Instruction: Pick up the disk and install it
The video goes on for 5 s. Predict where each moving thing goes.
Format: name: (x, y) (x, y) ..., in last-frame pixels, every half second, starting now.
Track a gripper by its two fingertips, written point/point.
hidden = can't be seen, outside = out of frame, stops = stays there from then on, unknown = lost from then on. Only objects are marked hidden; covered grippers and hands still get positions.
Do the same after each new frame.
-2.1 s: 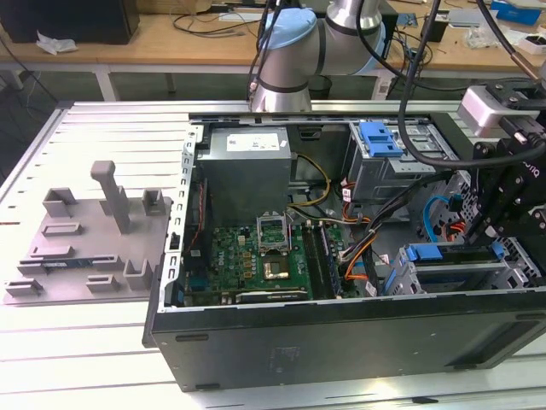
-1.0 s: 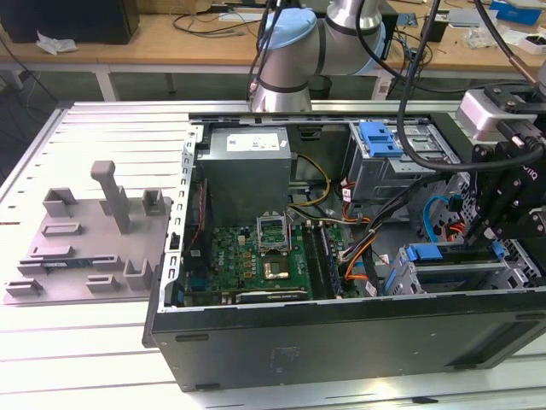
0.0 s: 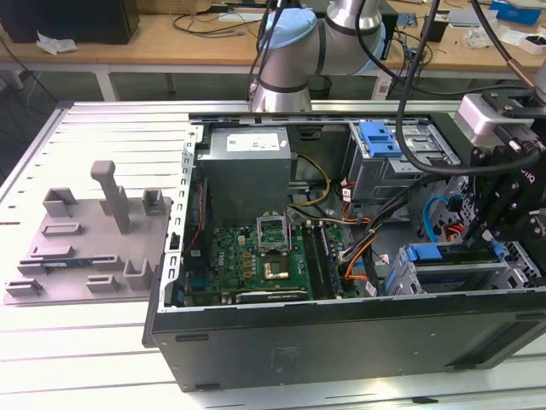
gripper: (472, 239)/(475, 244) (472, 240)/(474, 245) (470, 241)/(473, 246) (470, 231)/(481, 249) (473, 213)/(495, 247) (473, 212)/(496, 246) (474, 211)/(496, 246) (475, 209)/(498, 243) stops

